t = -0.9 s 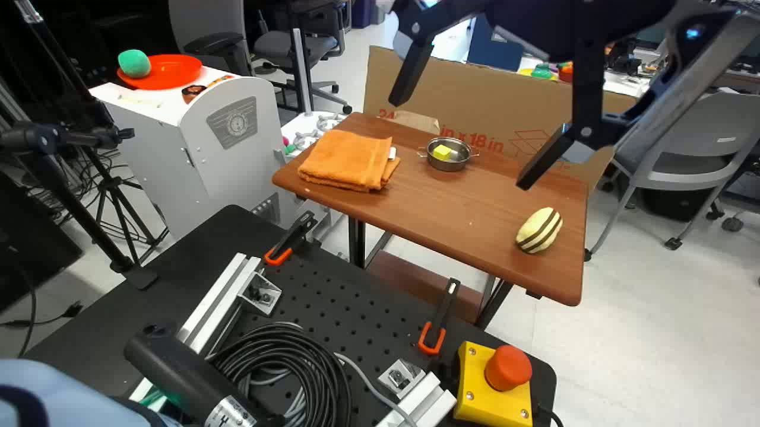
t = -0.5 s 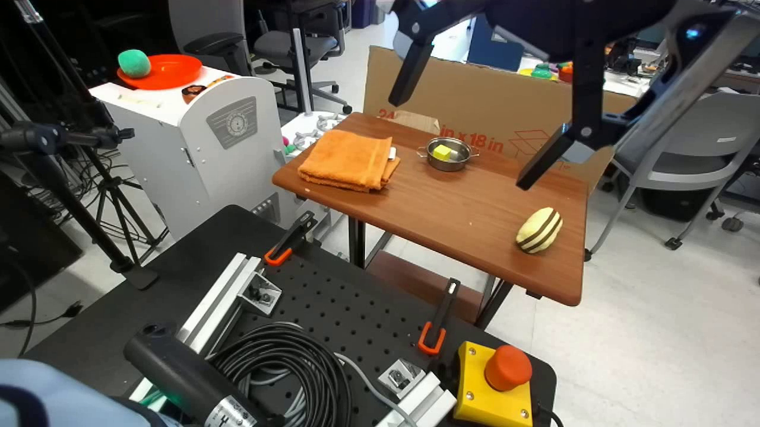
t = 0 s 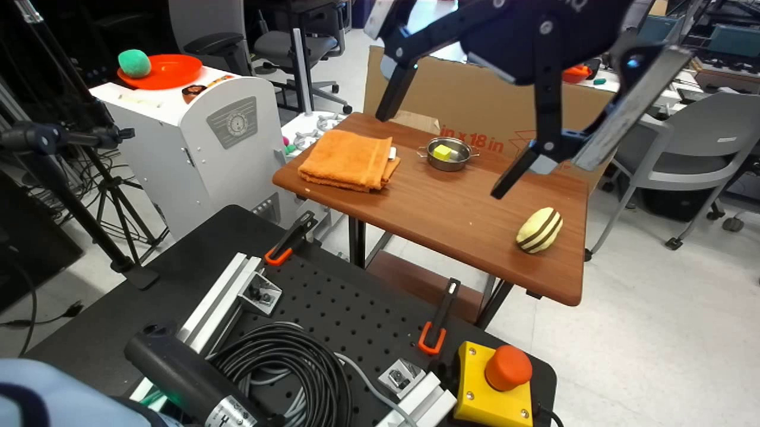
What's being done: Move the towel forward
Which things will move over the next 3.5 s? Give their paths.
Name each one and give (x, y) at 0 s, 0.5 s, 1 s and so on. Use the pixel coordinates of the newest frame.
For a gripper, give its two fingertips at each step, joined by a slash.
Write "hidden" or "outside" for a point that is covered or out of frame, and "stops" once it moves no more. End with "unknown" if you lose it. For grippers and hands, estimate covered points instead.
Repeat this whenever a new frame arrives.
folded orange towel: (348, 160) (348, 160) (348, 161) (349, 162) (349, 163) (350, 151) (350, 140) (350, 129)
robot gripper: (381, 117)/(496, 196) (332, 117)/(399, 160) (329, 133)/(383, 162) (328, 150)/(374, 166) (328, 167)/(365, 171) (322, 142)/(361, 150) (316, 116)/(356, 129) (311, 93)/(353, 109)

